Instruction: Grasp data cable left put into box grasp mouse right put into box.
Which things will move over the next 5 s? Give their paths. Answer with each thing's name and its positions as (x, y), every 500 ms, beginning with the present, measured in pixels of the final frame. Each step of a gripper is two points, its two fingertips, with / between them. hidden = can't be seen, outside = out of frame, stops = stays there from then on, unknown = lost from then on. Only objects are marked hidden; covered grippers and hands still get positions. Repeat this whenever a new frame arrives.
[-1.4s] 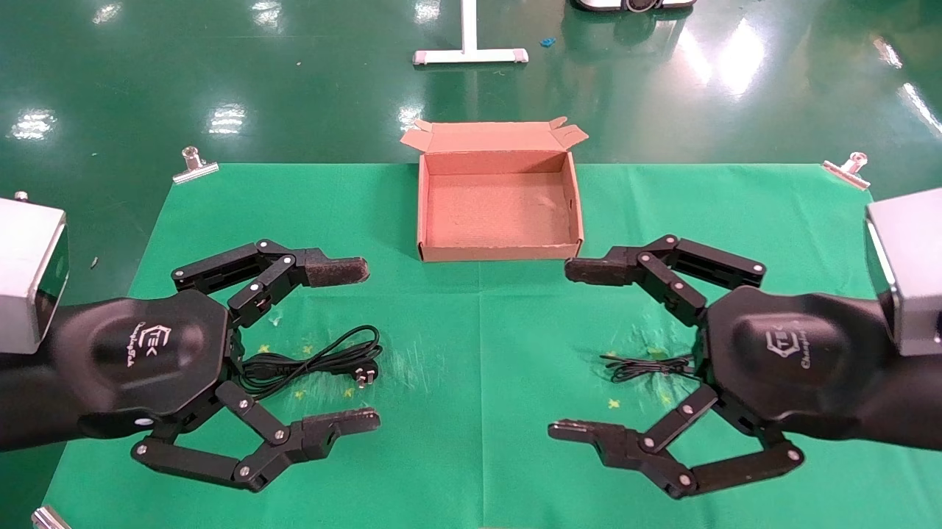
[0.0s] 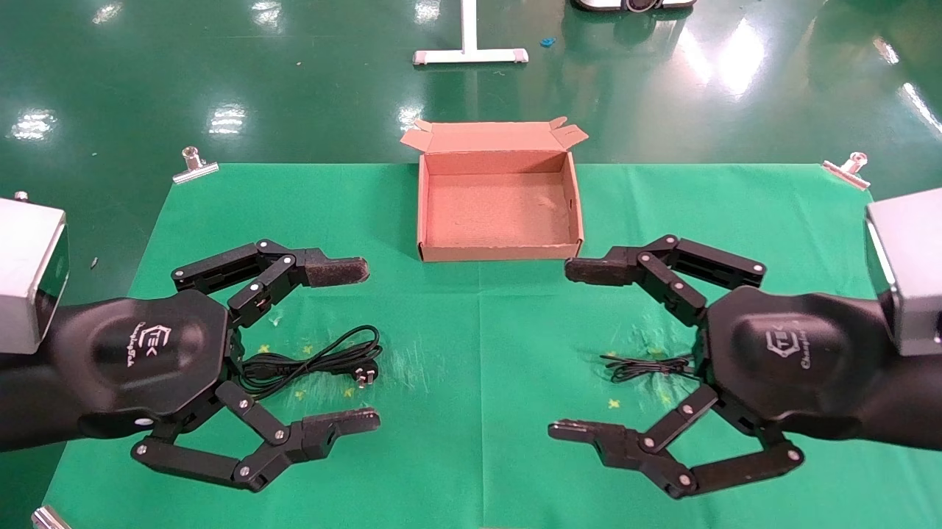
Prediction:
black bundled power cable: (305, 367) (305, 367) (305, 367) (305, 367) (305, 367) (305, 367) (305, 367) (305, 367) (305, 367) (306, 363) (325, 323)
robot's left gripper: (362, 410)/(355, 291) (362, 448)/(360, 358) (311, 404)/(308, 341) (306, 380)/(298, 323) (307, 381)/(299, 324) (305, 381)/(298, 325) (305, 381)/(298, 325) (305, 382)/(298, 325) (306, 379)/(299, 328) (308, 371)/(303, 337) (308, 360)/(306, 347)
robot's right gripper: (577, 413)/(586, 293) (610, 399)/(624, 308) (635, 381)/(653, 299) (642, 380)/(661, 298) (647, 377)/(666, 297) (661, 396)/(676, 328) (660, 386)/(675, 327) (653, 380)/(671, 325) (653, 378)/(670, 327) (652, 371)/(664, 334) (653, 359)/(658, 344)

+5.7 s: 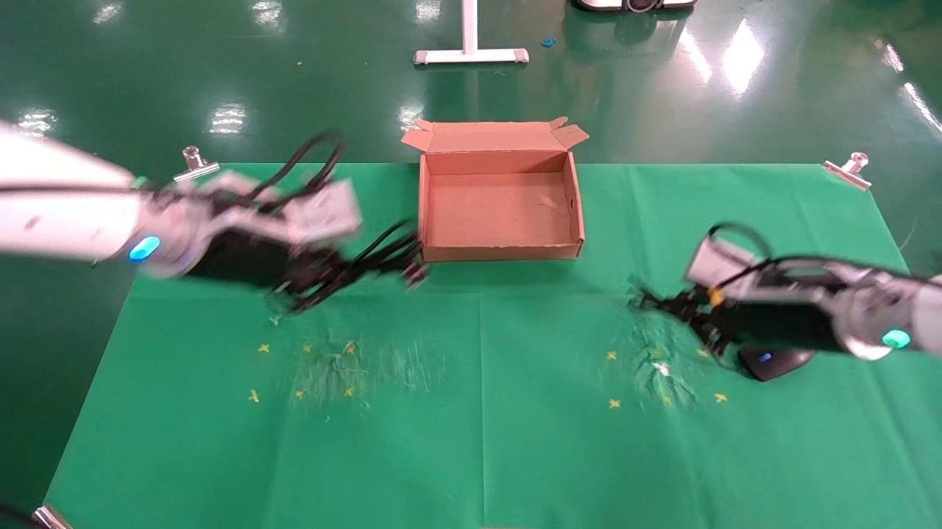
black bundled power cable: (350, 266) (396, 248) (442, 230) (479, 216) stops
black wired mouse: (748, 344) (736, 292) (725, 240) (684, 177) (538, 149) (489, 169) (496, 178) (500, 180) stops
robot's left gripper: (367, 276)/(365, 268) (475, 205)/(474, 198) (478, 204)/(477, 194) (369, 145)/(361, 123) (296, 139)/(274, 93) (295, 147)/(266, 89) (294, 148)/(264, 88) (295, 148)/(264, 89) (295, 148)/(264, 89) (297, 156)/(267, 98) (334, 252)/(306, 202)
robot's right gripper: (676, 302)/(677, 298) (739, 192)/(741, 188) (760, 127)/(763, 123) (699, 88)/(702, 85) (534, 63)/(536, 59) (475, 128)/(477, 125) (492, 152)/(494, 148) (491, 162)/(495, 147) (492, 227)/(507, 189) (499, 285)/(522, 227) (518, 335)/(541, 257)

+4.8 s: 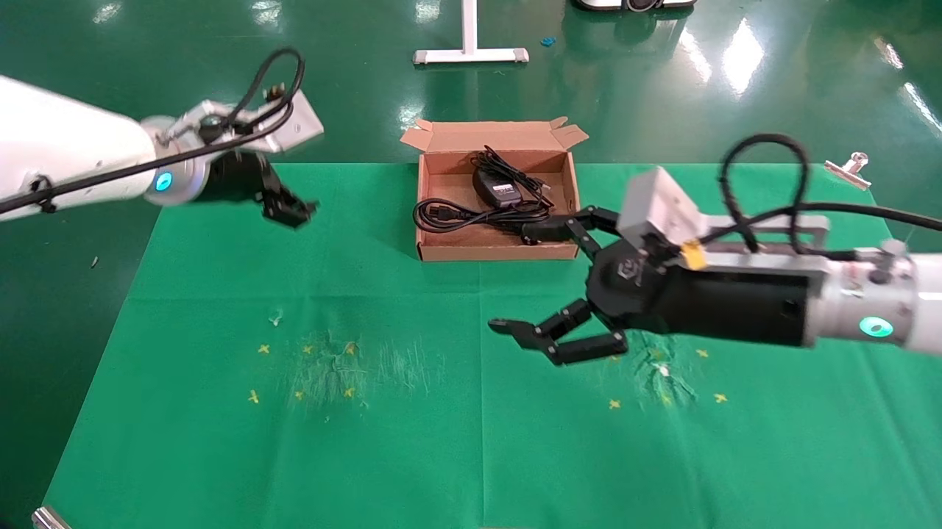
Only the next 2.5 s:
robot's left gripper: (314, 207)/(285, 153) (364, 307)/(339, 257) (404, 365)/(383, 306) (404, 394)/(390, 307) (350, 414)/(345, 286) (354, 413)/(348, 288)
robot's right gripper: (508, 315)/(532, 245) (543, 370)/(561, 275) (576, 411)/(585, 291) stops

